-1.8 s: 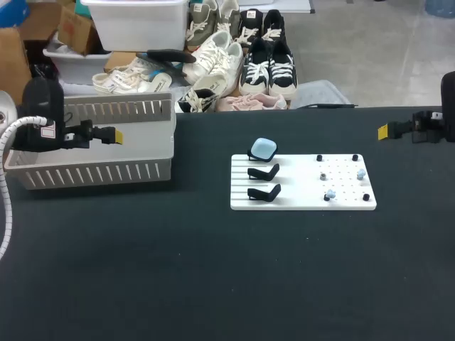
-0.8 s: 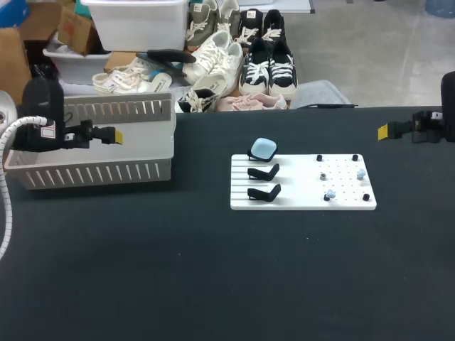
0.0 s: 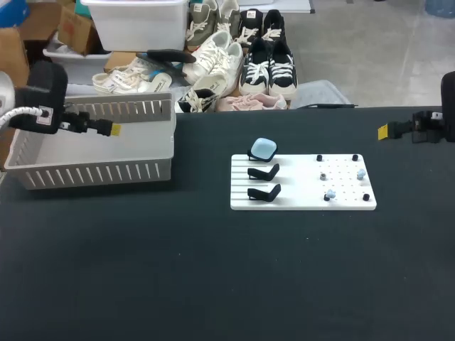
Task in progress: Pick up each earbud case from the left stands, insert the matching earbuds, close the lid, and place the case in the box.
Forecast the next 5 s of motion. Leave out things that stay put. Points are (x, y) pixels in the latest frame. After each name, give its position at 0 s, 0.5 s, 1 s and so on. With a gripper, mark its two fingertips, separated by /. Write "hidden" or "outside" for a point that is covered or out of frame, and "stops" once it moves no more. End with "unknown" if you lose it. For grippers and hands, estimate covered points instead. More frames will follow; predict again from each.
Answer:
robot's left gripper: (88, 123)/(117, 130) (116, 103)/(134, 127) (149, 102)/(153, 135) (179, 106)/(183, 136) (205, 110)/(208, 140) (219, 117)/(220, 146) (231, 121)/(234, 148) (240, 128)/(244, 154) (249, 134)/(254, 159) (255, 135)/(260, 160) (257, 139)/(262, 162)

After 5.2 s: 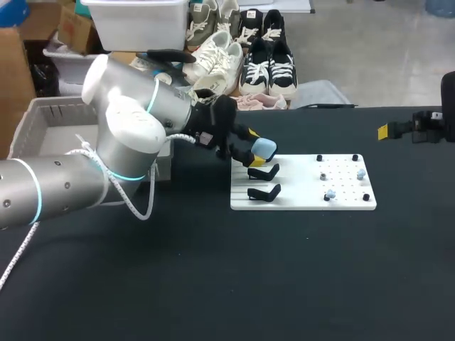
light blue earbud case: (264, 148) (264, 148) (264, 148) (264, 148) (264, 148) (264, 148) (264, 148) (264, 143) (263, 129) (262, 121) (263, 120)
robot's left gripper: (258, 140)/(262, 162) (258, 141)/(262, 158) (258, 143)/(261, 156) (259, 145)/(262, 157) (260, 147)/(262, 157) (260, 147)/(262, 157) (261, 149)/(262, 156) (261, 147)/(262, 153) (255, 128)/(257, 134) (258, 122)/(260, 128) (258, 125)/(261, 132)
robot's right gripper: (381, 135)/(412, 137) (381, 135)/(412, 137) (381, 135)/(412, 137) (381, 135)/(412, 137) (381, 135)/(412, 137) (381, 135)/(412, 137) (381, 135)/(412, 137) (381, 135)/(412, 137) (381, 135)/(412, 137) (380, 135)/(411, 137) (345, 127)/(375, 124)

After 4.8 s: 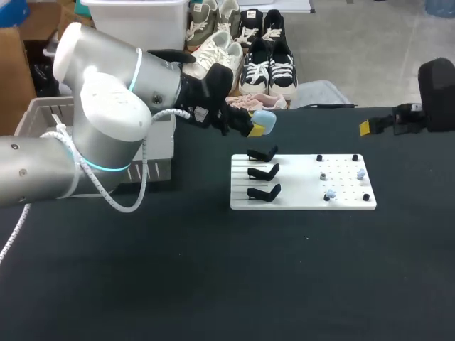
light blue earbud case: (263, 122) (262, 118) (271, 119) (278, 121) (282, 122) (283, 124) (280, 122) (276, 121) (280, 129) (285, 139) (287, 141)
robot's left gripper: (258, 124)/(261, 131) (257, 119)/(260, 126) (264, 119)/(267, 127) (274, 120)/(277, 128) (277, 122)/(280, 130) (279, 126)/(282, 134) (275, 124)/(278, 132) (273, 120)/(274, 129) (280, 139)/(281, 148) (285, 143)/(286, 152) (286, 144)/(287, 153)
robot's right gripper: (364, 131)/(394, 130) (321, 125)/(349, 121) (300, 125)/(326, 120) (294, 125)/(319, 120) (292, 124)/(316, 118) (295, 116)/(318, 111) (301, 105)/(325, 99) (325, 118)/(353, 114) (344, 122)/(373, 118) (349, 121)/(380, 116) (352, 124)/(384, 117)

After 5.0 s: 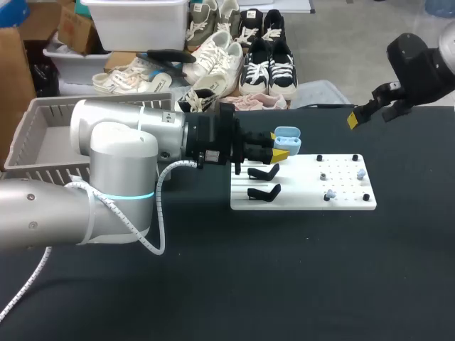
robot's right gripper: (352, 124)/(384, 117) (364, 135)/(397, 122) (377, 144)/(412, 128) (375, 163)/(408, 144) (353, 177)/(385, 160) (357, 177)/(378, 167) (357, 179)/(375, 170) (356, 181)/(373, 172) (356, 178)/(372, 170) (358, 177)/(371, 171) (360, 177)/(370, 172)

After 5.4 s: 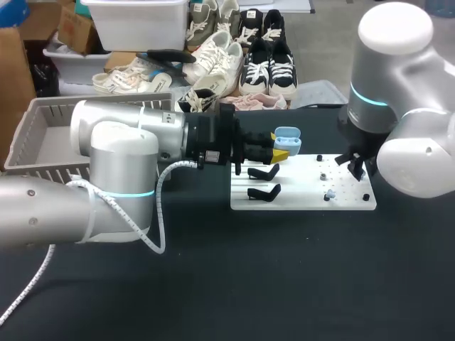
light blue earbud: (361, 174) (361, 174) (361, 174) (361, 174) (362, 173) (364, 170) (367, 168) (370, 165) (370, 165) (361, 160) (348, 152)
robot's right gripper: (360, 176)/(369, 172) (358, 176)/(369, 172) (358, 177)/(368, 173) (359, 176)/(367, 174) (360, 176)/(367, 174) (361, 174)/(367, 172) (363, 169)/(370, 167) (366, 167)/(373, 165) (366, 167)/(372, 165) (358, 161)/(365, 160) (345, 156)/(353, 157)

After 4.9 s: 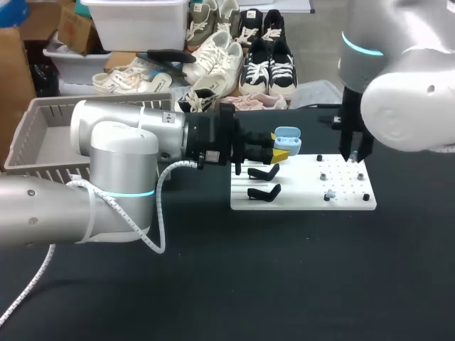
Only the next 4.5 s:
light blue earbud: (353, 156) (324, 133) (293, 120) (282, 127) (289, 135) stops
robot's right gripper: (349, 158)/(357, 159) (325, 133)/(332, 136) (292, 120)/(298, 123) (281, 127)/(287, 130) (289, 134)/(295, 137) stops

